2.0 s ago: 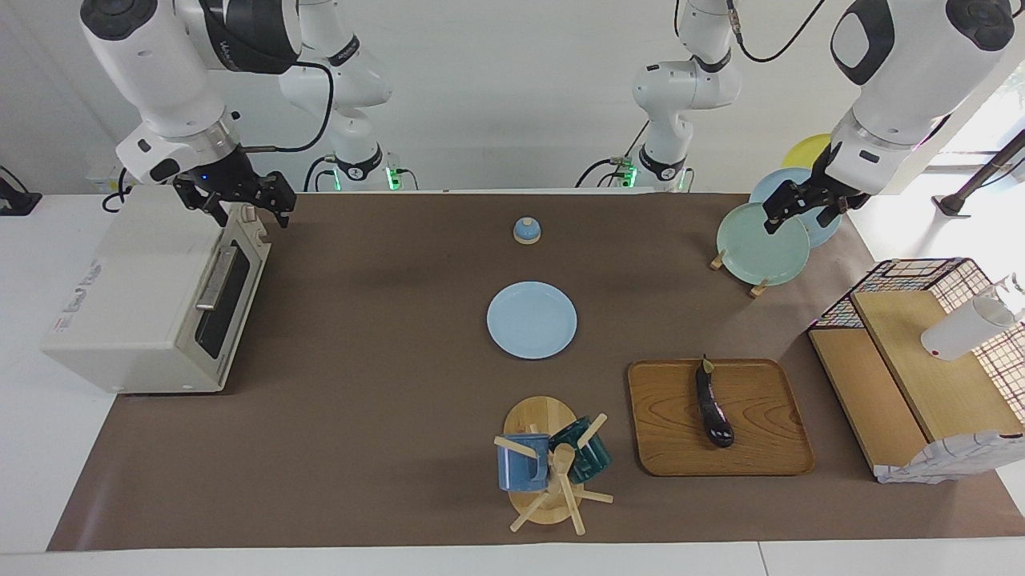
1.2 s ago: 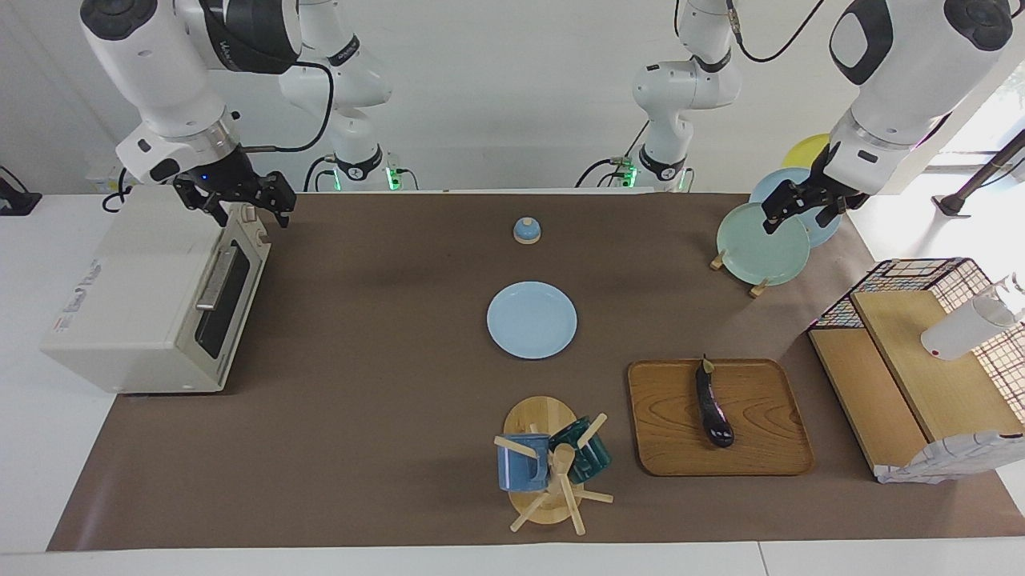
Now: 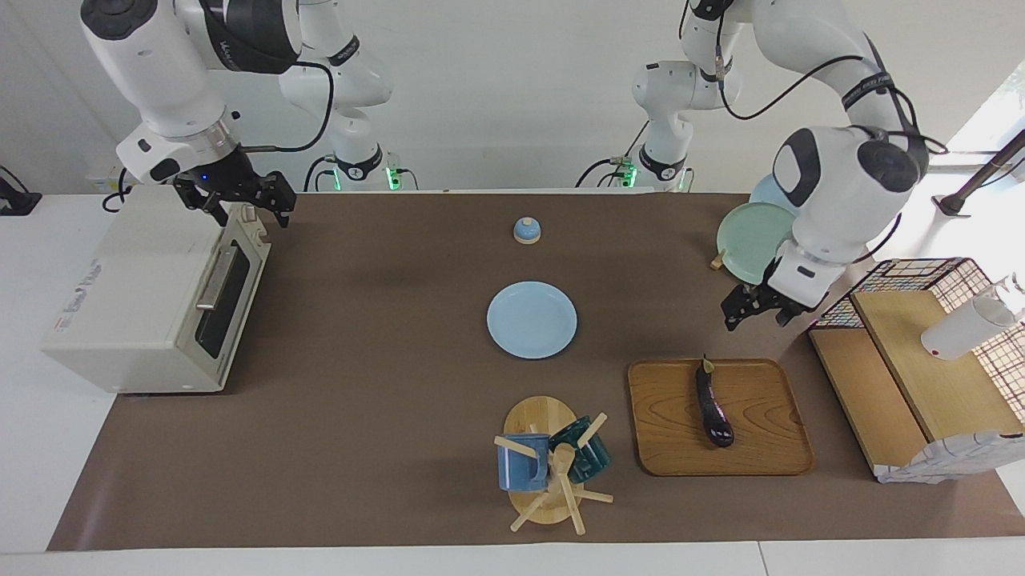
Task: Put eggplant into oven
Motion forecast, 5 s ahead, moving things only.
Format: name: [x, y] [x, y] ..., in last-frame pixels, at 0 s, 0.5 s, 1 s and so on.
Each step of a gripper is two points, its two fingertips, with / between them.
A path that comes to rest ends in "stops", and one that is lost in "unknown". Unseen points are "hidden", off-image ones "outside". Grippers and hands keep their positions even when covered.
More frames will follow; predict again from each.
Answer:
dark purple eggplant: [711, 406] [711, 406] [711, 406] [712, 407] [694, 378] [627, 329] [553, 313] [527, 317] stops
oven door with glass window: [229, 299] [229, 299] [229, 299] [229, 299] [229, 299] [229, 299] [229, 299] [229, 299] [230, 299] [236, 301] [249, 308]
robot's left gripper: [733, 328]/[780, 324] [682, 384]/[726, 382] [678, 388]/[720, 386] [691, 391]/[708, 390] [690, 373]/[703, 373] [575, 296]/[589, 295] [517, 296]/[529, 297] [514, 304]/[527, 305] [530, 303]/[569, 304] [610, 302]/[654, 299] [739, 267]/[786, 265]
robot's right gripper: [226, 222]/[282, 224] [226, 222]/[282, 223] [219, 228]/[256, 230] [241, 245]/[242, 245] [230, 250]/[230, 250] [221, 262]/[222, 262] [209, 264]/[210, 264] [222, 272]/[223, 272] [228, 273]/[228, 273] [244, 277]/[245, 277] [294, 296]/[295, 296]

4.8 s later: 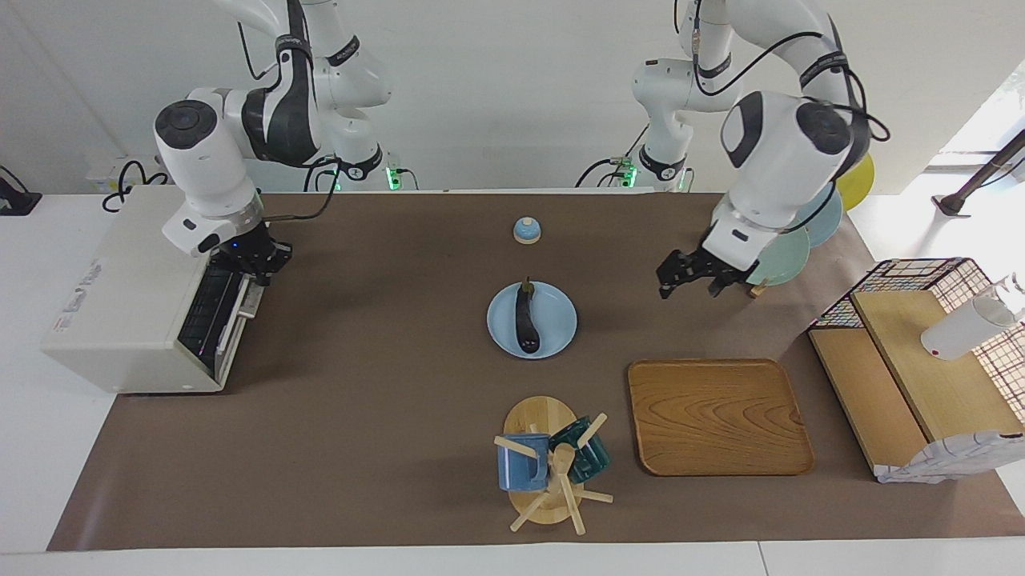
dark purple eggplant: [525, 318] [525, 318] [525, 318] [525, 318] [525, 318] [525, 318] [525, 318] [527, 318] [527, 317] [452, 317] [347, 294]
light blue plate: [532, 320] [532, 320] [532, 320] [532, 320] [532, 320] [532, 320] [532, 320] [532, 320] [530, 320] [460, 320] [355, 295]
oven door with glass window: [242, 304] [259, 313] [272, 320] stops
robot's left gripper: [695, 290]/[740, 288] [743, 237]/[791, 234] [736, 223]/[785, 221] [744, 229]/[795, 227] stops
robot's right gripper: [276, 287]/[277, 287] [307, 306]/[308, 306] [323, 319]/[323, 319] [338, 327]/[338, 327] [449, 312]/[450, 312] [563, 293]/[578, 291] [583, 314]/[598, 312] [570, 322]/[585, 321] [567, 319]/[569, 319] [512, 317]/[513, 317] [403, 290]/[405, 290]

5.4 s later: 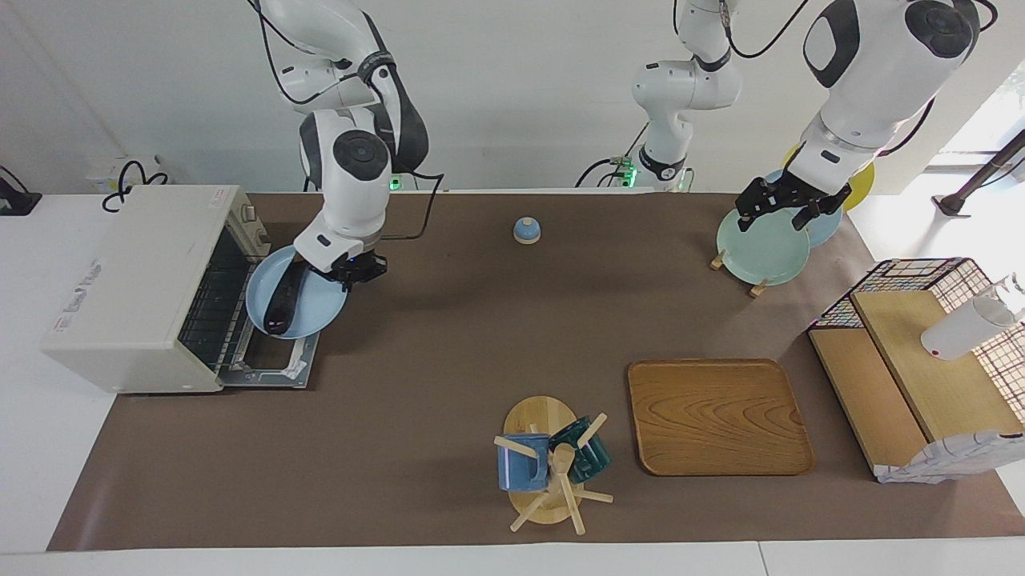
dark purple eggplant: [285, 294] [250, 302] [214, 310] [211, 310] [218, 308] [224, 307] [224, 307] [224, 307] [224, 307] [224, 307] hidden
light blue plate: [296, 291] [263, 299] [228, 306] [224, 306] [225, 307] [226, 307] [226, 307] [226, 307] [226, 307] [226, 307] [201, 304]
oven door with glass window: [279, 323] [279, 323] [279, 323] [279, 323] [279, 323] [279, 323] [279, 323] [279, 323] [279, 323] [279, 323] [247, 306]
robot's right gripper: [345, 289]/[346, 289] [295, 295]/[297, 295] [276, 299]/[278, 299] [266, 297]/[267, 297] [264, 302]/[276, 301] [262, 297]/[276, 296] [330, 313]/[331, 313] [342, 324]/[343, 324] [338, 319]/[338, 319] [325, 318]/[326, 318] [269, 293]/[270, 293]

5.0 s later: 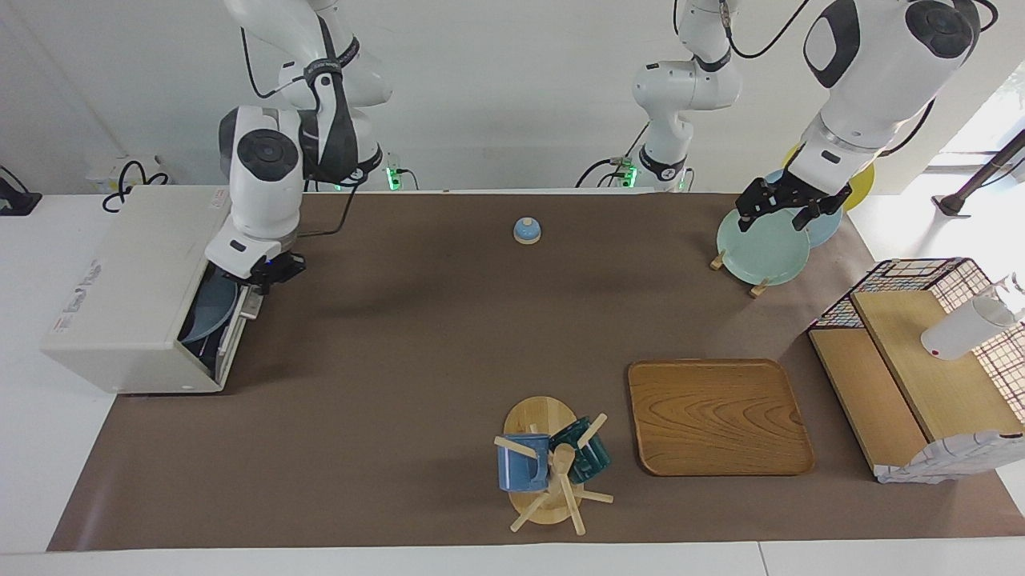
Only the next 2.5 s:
robot's right gripper: [261, 290]/[261, 290] [221, 280]/[222, 280] [244, 249]/[264, 246] [233, 232]/[292, 221] [216, 230]/[276, 222] [195, 226]/[256, 220]

